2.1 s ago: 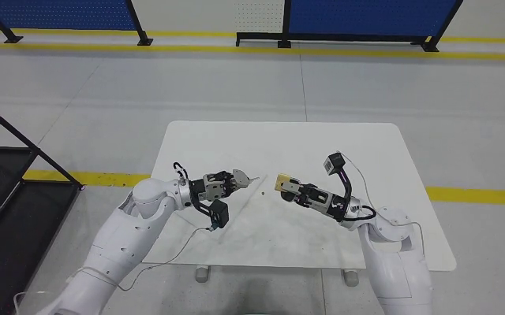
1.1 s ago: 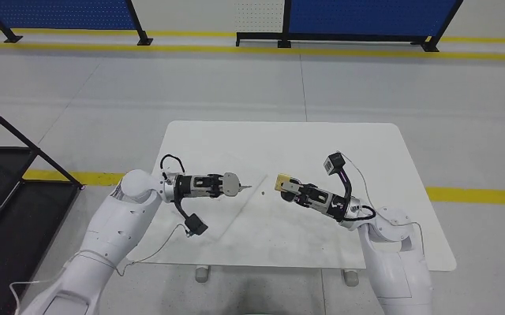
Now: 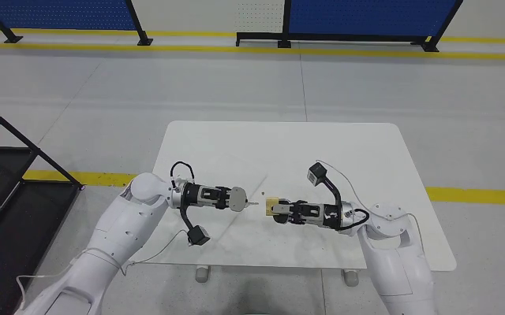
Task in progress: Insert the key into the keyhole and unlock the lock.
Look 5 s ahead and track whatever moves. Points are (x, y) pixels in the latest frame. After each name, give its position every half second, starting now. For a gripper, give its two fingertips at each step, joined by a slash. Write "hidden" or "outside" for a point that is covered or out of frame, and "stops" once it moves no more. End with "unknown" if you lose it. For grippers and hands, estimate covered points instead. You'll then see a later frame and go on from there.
small silver key: (249, 204) (252, 208) (253, 208) (254, 209) (256, 209) (257, 209) (258, 208) (260, 208) (262, 208) stops
robot's left gripper: (248, 202)/(248, 202) (250, 206)/(250, 206) (252, 204)/(252, 205) (252, 207)/(252, 208) (254, 208)/(254, 208) (255, 206)/(255, 207) (256, 207)/(256, 207) (258, 207)/(258, 207) (261, 206)/(261, 206) stops

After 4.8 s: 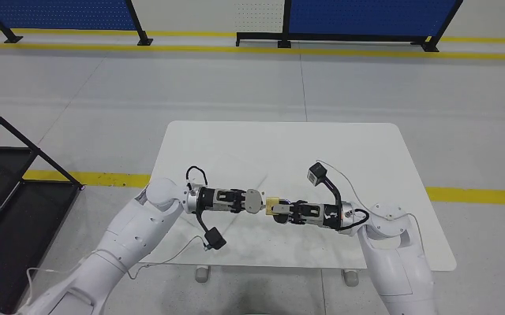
robot's left gripper: (263, 204)/(263, 204) (258, 196)/(259, 207) (240, 156)/(238, 194) (241, 155)/(237, 204) (241, 148)/(243, 200) (247, 159)/(251, 199) (245, 162)/(247, 189) (244, 153)/(247, 169) (254, 136)/(254, 142) (251, 156)/(251, 147) (247, 166)/(240, 161)

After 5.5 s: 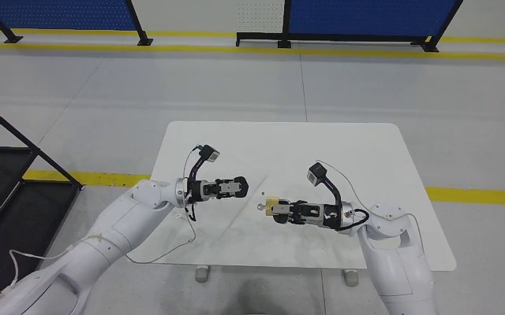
robot's left gripper: (248, 186)/(239, 186) (254, 198)/(247, 197) (257, 204)/(252, 203) (255, 204)/(245, 203) (257, 208)/(248, 204) (259, 207)/(254, 205) (261, 207)/(260, 207) (263, 206)/(263, 206) (262, 209)/(262, 209) stops

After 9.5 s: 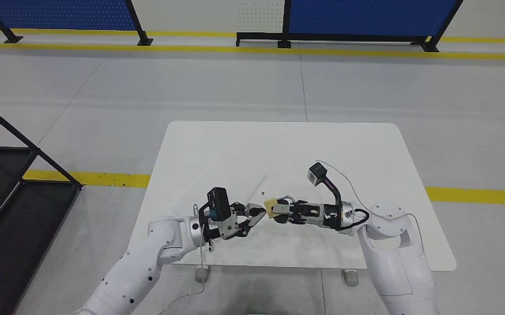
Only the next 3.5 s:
small silver key: (265, 211) (265, 211) (265, 211) (270, 205) (275, 198) (278, 197) (280, 200) (281, 201)
brass padlock: (276, 207) (276, 207) (276, 207) (280, 202) (283, 196) stops
robot's left gripper: (267, 211)/(267, 212) (268, 212)/(268, 213) (237, 183)/(255, 229) (203, 174)/(228, 219) stops
robot's right gripper: (271, 210)/(271, 210) (271, 210)/(271, 210) (271, 210)/(271, 210) (271, 210)/(271, 210) (274, 201)/(275, 201) (279, 195)/(279, 196) (281, 199)/(282, 199) (278, 196)/(287, 201)

